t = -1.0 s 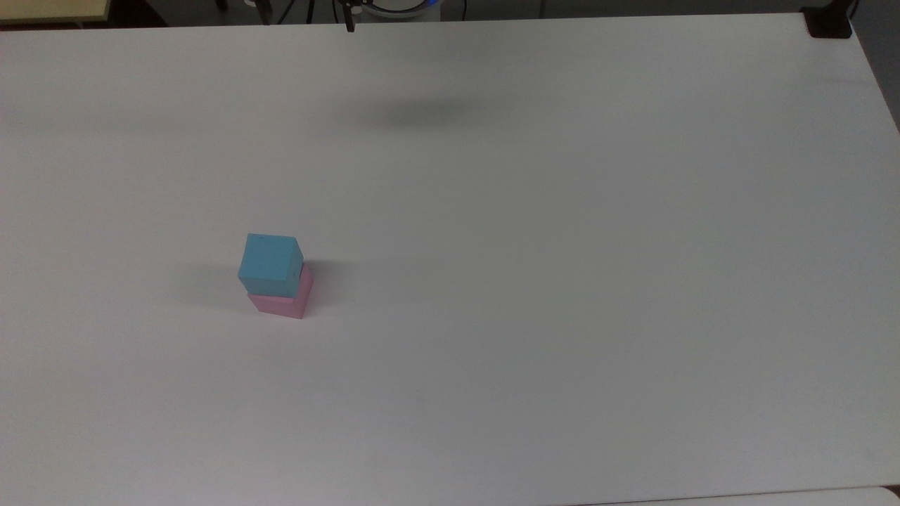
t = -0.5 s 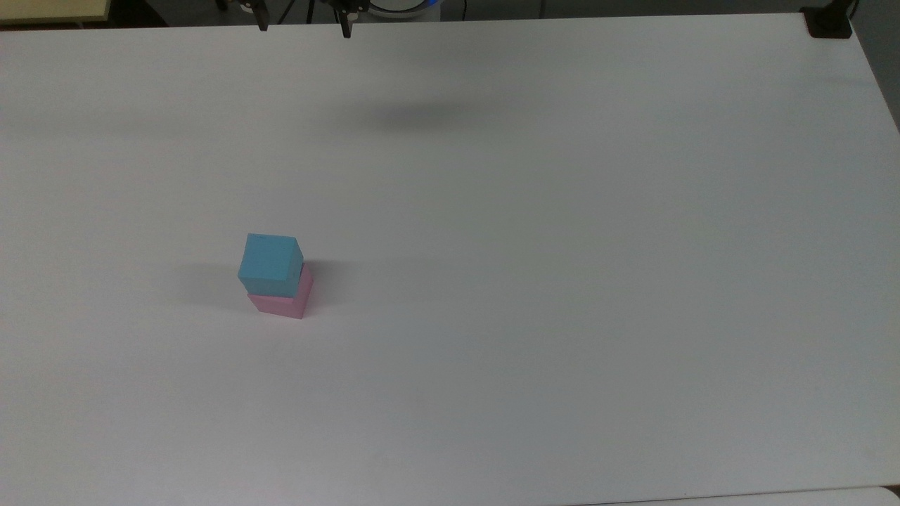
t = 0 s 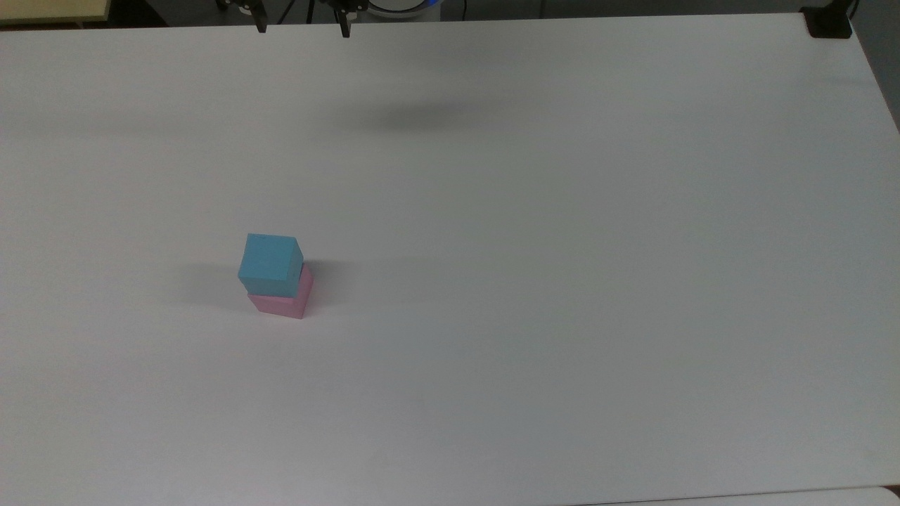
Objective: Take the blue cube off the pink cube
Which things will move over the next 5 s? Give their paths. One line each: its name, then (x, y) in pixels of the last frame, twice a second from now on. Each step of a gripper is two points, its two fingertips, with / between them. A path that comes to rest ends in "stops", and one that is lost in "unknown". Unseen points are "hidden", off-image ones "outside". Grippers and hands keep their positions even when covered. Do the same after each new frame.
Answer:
blue cube: (271, 266) (271, 266) (271, 266) (271, 266) (271, 266) (249, 235) (206, 179) (150, 137) (163, 164) (158, 159) (157, 159)
gripper: (267, 27)/(343, 32) (222, 89)/(297, 99) (208, 200)/(280, 211) (231, 251)/(300, 263) (235, 256)/(300, 267) (235, 256)/(277, 262) (178, 167)/(220, 169) (127, 134)/(163, 134) (141, 165)/(175, 166) (128, 147)/(185, 149) (151, 85)/(223, 90)

